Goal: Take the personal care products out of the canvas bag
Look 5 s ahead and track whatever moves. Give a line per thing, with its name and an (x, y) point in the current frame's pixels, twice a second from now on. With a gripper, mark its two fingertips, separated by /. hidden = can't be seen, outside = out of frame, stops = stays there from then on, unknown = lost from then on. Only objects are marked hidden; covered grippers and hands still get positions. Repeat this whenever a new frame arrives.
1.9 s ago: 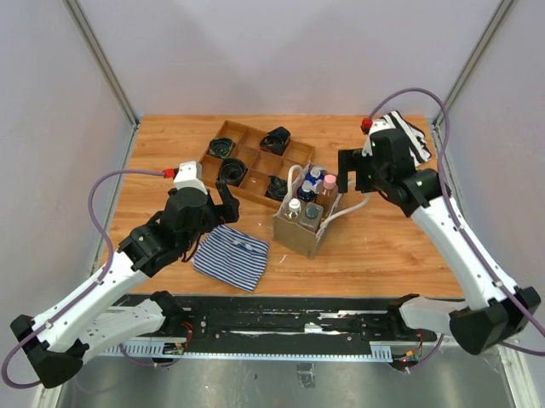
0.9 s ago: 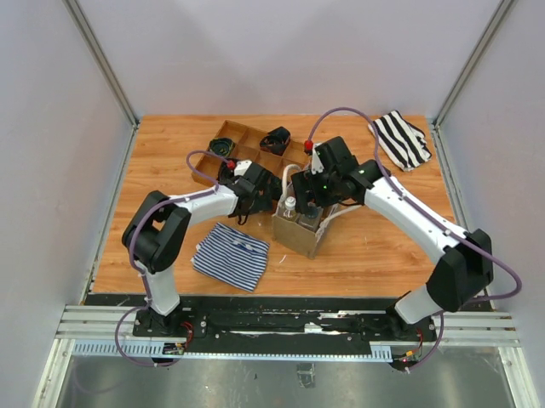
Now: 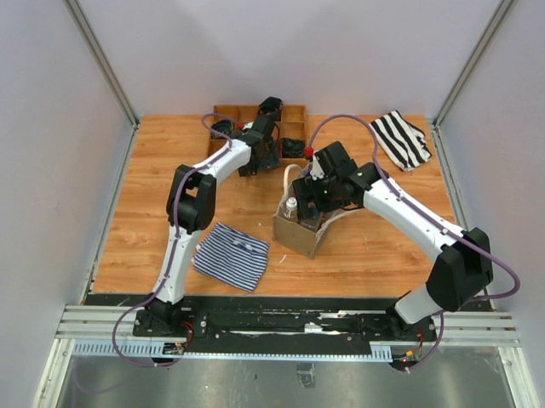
blue striped cloth: (231, 256) (231, 256) (229, 264) (227, 272) (223, 268) (190, 243) (149, 236) (142, 241) stops
robot's left gripper: (248, 174)/(271, 167) (243, 194)/(269, 185) (242, 254)/(268, 243) (231, 255)/(257, 240) (223, 279)/(249, 264) (191, 239)/(203, 213) (126, 241)/(130, 212) (141, 199)/(151, 174) (236, 182)/(258, 173) (241, 200)/(265, 194) (241, 205)/(264, 199)
robot's right gripper: (299, 217)/(327, 208) (306, 216)/(335, 205) (319, 216)/(349, 204) (325, 219)/(355, 206) (326, 219)/(357, 206) (332, 220)/(363, 207) (337, 221)/(369, 208) (335, 218)/(367, 205) (316, 181)/(333, 174) (316, 181)/(337, 174) (322, 184)/(345, 177)

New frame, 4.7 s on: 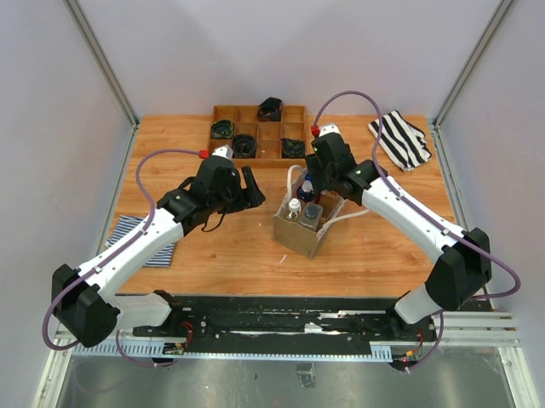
peach bottle with pink cap: (325, 199) (325, 199) (325, 199) (325, 199) (332, 188) (348, 168) (362, 166) (382, 168) (394, 190) (395, 222) (384, 236)
clear bottle with dark cap: (310, 223) (310, 223) (310, 223) (310, 223) (312, 223) (314, 224) hidden hidden hidden (322, 223) (318, 221)
robot's left gripper: (241, 203)/(264, 197) (241, 206)/(264, 200) (249, 205)/(272, 200) (269, 203)/(293, 205) (287, 201)/(312, 208) (286, 202)/(298, 205) (288, 203)/(301, 207) (284, 209)/(301, 213) (282, 200)/(300, 204) (288, 196)/(312, 202) (294, 199)/(309, 204)
robot's right gripper: (319, 182)/(340, 175) (325, 186)/(349, 180) (328, 186)/(355, 180) (321, 184)/(336, 180) (329, 176)/(338, 173) (355, 154)/(366, 151) (366, 154)/(377, 152) (392, 144)/(405, 142) (395, 169)/(407, 167) (398, 195)/(409, 195) (383, 209)/(394, 209)

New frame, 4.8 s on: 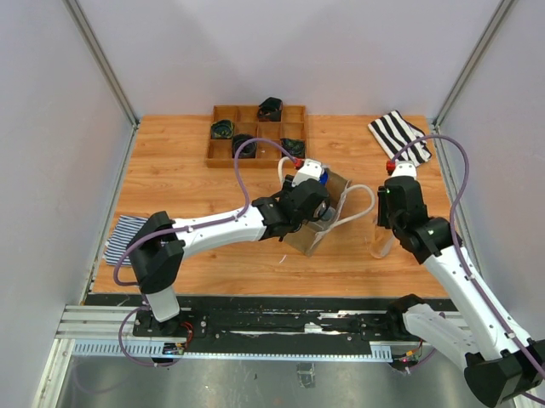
clear bottle with white cap: hidden hidden (254, 174) hidden hidden hidden (237, 264) (237, 268) (237, 269) (240, 268) (251, 272)
clear bottle with dark cap: (321, 222) (314, 220) (310, 218) (309, 218) (309, 218) hidden (317, 215) (327, 195) (372, 163) (395, 161) (397, 170)
robot's left gripper: (294, 199)/(309, 203) (293, 199)/(309, 205) (274, 154)/(294, 157) (230, 163)/(251, 163) (230, 209)/(246, 210) (238, 217)/(238, 217) (237, 219)/(240, 219) (237, 223)/(243, 223) (237, 239)/(261, 243) (250, 235)/(269, 240) (261, 235)/(262, 235)
robot's right gripper: (385, 210)/(395, 210) (377, 207)/(401, 208) (369, 195)/(395, 194) (316, 188)/(337, 180) (297, 217)/(320, 213) (304, 212)/(321, 213) (311, 206)/(328, 206) (321, 188)/(338, 186) (377, 119)/(399, 120) (390, 136)/(411, 136) (405, 145)/(425, 148)

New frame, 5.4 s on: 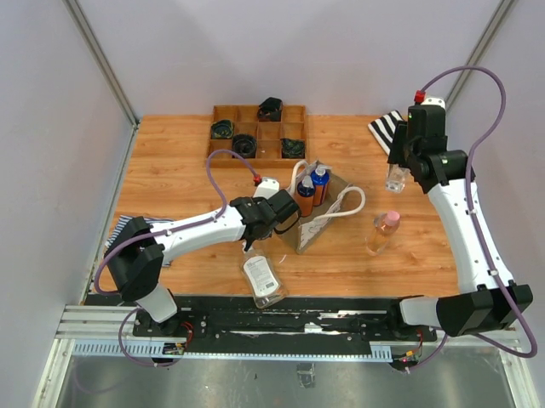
clear bottle with white cap: (261, 277) (260, 282) (259, 285) (254, 282) (244, 264) (226, 220) (210, 215) (199, 212) stops
clear bottle with dark cap: (396, 176) (381, 201) (379, 200) (380, 200) (383, 202) stops
robot's left gripper: (253, 227)/(257, 228) (242, 248)/(253, 248) (241, 250)/(259, 250) (250, 258)/(255, 258) (238, 231)/(246, 230) (209, 191)/(216, 189) (211, 204)/(211, 204) (217, 224)/(218, 224) (222, 233)/(224, 232) (214, 232)/(229, 227) (228, 223)/(243, 214)
robot's right gripper: (397, 153)/(416, 155) (379, 179)/(395, 181) (377, 176)/(392, 178) (375, 183)/(391, 185) (369, 177)/(399, 180) (350, 162)/(381, 160) (306, 174)/(327, 165) (298, 187)/(309, 181) stops

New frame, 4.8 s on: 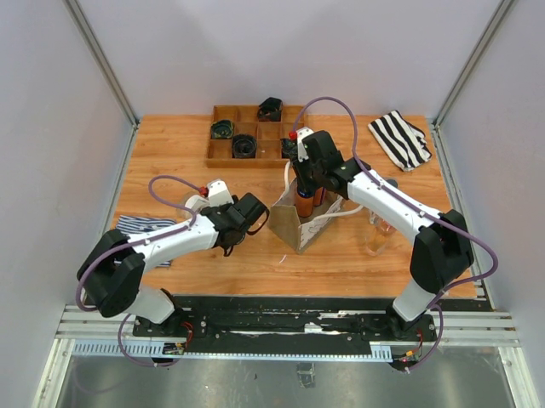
clear bottle with white cap: (202, 210) (203, 210) (203, 210) (205, 205) hidden hidden hidden hidden hidden (228, 202) (228, 198)
orange pump bottle with navy top: (305, 198) (306, 200) (307, 201) (307, 201) (307, 201) (308, 203) (321, 194) (342, 163) (358, 161) hidden hidden
robot's left gripper: (221, 227)/(236, 219) (230, 230)/(244, 220) (223, 236)/(237, 223) (226, 228)/(231, 223) (214, 216)/(221, 210) (208, 210)/(215, 205) (212, 199)/(219, 194) (219, 205)/(226, 200) stops
robot's right gripper: (300, 184)/(308, 180) (302, 185)/(309, 181) (302, 186)/(310, 182) (303, 186)/(311, 182) (303, 187)/(311, 182) (303, 187)/(311, 183) (315, 183)/(323, 179) (338, 127)/(348, 123) (364, 110)/(365, 110) (360, 132)/(361, 132) (362, 140)/(363, 140)

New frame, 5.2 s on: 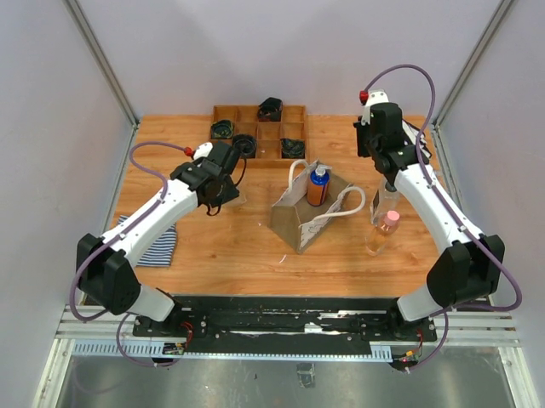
clear bottle with white cap: (228, 196) (232, 190) (233, 198) (238, 199) stops
clear bottle with dark cap: (384, 202) (384, 202) (384, 202) (384, 202) (384, 202) (384, 202) (380, 205) (365, 215) (369, 210) (373, 207) (373, 207)
orange pump bottle with navy top: hidden hidden hidden (405, 176) (410, 177) (406, 180) (397, 178) (370, 152) (374, 134) (376, 133) (369, 139)
robot's left gripper: (224, 200)/(232, 195) (224, 191)/(232, 187) (224, 194)/(232, 191) (229, 195)/(237, 192) (223, 198)/(246, 190) (224, 195)/(247, 187) (225, 195)/(247, 187) (226, 198)/(248, 189) stops
robot's right gripper: (363, 141)/(365, 141) (367, 144)/(369, 144) (371, 148)/(374, 148) (385, 151)/(409, 153) (409, 164)/(430, 180) (412, 176)/(428, 188) (383, 173)/(399, 176) (366, 135)/(383, 136) (372, 127)/(388, 124) (369, 125)/(385, 121) (348, 142)/(362, 137)

